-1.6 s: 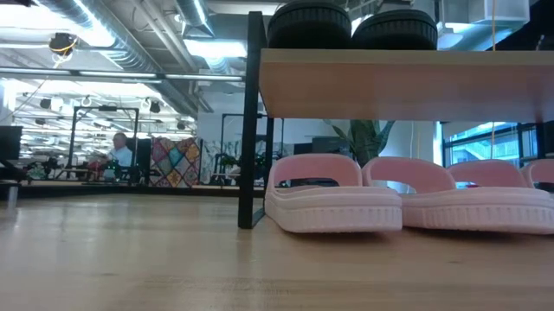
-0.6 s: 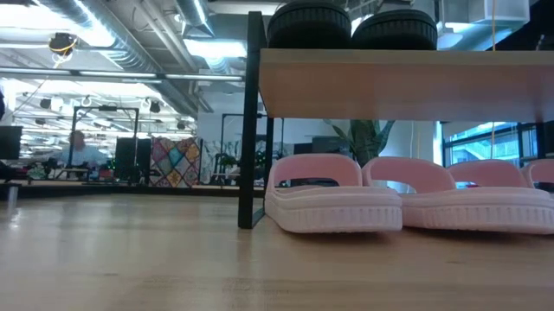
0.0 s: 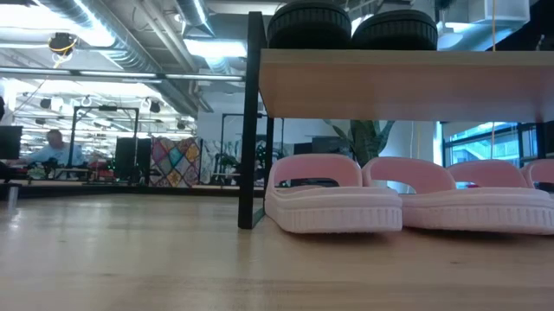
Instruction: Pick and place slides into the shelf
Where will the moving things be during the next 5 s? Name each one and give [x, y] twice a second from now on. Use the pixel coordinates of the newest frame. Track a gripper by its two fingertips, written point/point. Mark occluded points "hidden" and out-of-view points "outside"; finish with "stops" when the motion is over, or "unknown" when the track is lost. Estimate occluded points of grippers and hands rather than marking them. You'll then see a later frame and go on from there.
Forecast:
robot's left gripper: outside outside outside [139, 29]/[131, 18] [142, 44]/[134, 34] [142, 45]/[134, 35] [145, 47]/[139, 38] [153, 56]/[151, 49] [152, 74]/[155, 71] [145, 80]/[150, 78] [145, 85]/[150, 83]
robot's right gripper: outside outside outside/[461, 11] [450, 21]/[442, 38] [438, 49]/[432, 65] [432, 56]/[426, 72] [429, 57]/[425, 71] [421, 76]/[426, 84] [436, 87]/[448, 90] [441, 104]/[456, 105] [442, 107]/[457, 108]

